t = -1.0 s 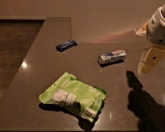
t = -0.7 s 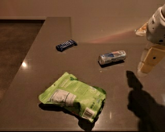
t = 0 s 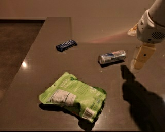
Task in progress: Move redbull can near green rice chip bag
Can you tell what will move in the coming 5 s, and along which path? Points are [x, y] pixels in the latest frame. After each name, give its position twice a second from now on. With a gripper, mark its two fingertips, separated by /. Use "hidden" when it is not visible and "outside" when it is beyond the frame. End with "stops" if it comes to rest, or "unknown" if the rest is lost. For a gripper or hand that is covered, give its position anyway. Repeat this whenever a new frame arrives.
silver and blue Red Bull can: [112, 57] [112, 57] [112, 57] [112, 57] [112, 57] [107, 55] [100, 57] [93, 61] [89, 66] [89, 67] [88, 67]
robot gripper: [128, 34]/[134, 72] [124, 38]/[130, 72] [120, 42]/[126, 71] [117, 45]/[123, 68] [114, 51]/[119, 64] [110, 50]/[114, 60] [102, 52]/[107, 62] [95, 55]/[101, 65] [91, 60]/[97, 70] [90, 57]/[98, 73] [89, 55]/[99, 75]

